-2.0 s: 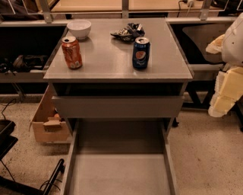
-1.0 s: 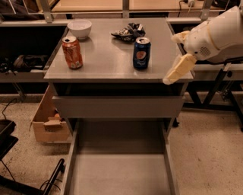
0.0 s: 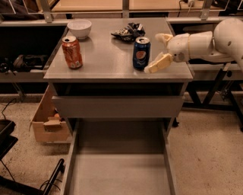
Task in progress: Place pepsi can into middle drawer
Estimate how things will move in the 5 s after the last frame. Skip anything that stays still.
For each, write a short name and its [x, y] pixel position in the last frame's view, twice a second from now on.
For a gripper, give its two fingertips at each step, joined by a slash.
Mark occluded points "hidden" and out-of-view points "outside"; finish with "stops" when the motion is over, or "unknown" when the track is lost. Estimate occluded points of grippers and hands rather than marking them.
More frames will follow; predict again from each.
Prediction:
blue pepsi can: [141, 53] [141, 53] [140, 54] [140, 54] [148, 54] [145, 68] [131, 90] [122, 97] [120, 104] [123, 128] [125, 147]
white robot gripper with yellow fingers: [146, 70]/[156, 37] [137, 66]/[145, 37] [132, 61]/[138, 39] [131, 58]/[138, 42] [138, 58]/[145, 40] [134, 75]/[142, 53] [119, 96]/[127, 75] [111, 104]/[119, 84] [109, 111]/[117, 92] [112, 135]/[119, 117] [116, 153]/[121, 137]

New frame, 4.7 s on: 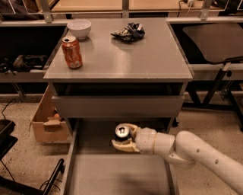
blue pepsi can: [124, 136] [126, 152] [126, 159] [124, 158] [121, 158] [120, 161] [118, 163] [118, 162] stops
white robot gripper with yellow fingers: [113, 142]/[120, 126] [117, 158]/[122, 142] [118, 165]/[123, 149] [116, 163]/[121, 148] [114, 164]/[118, 148] [112, 166]/[117, 150] [111, 169]/[117, 150] [113, 173]/[121, 145] [114, 177]/[124, 141] [116, 181]/[124, 141] [129, 176]/[135, 133]

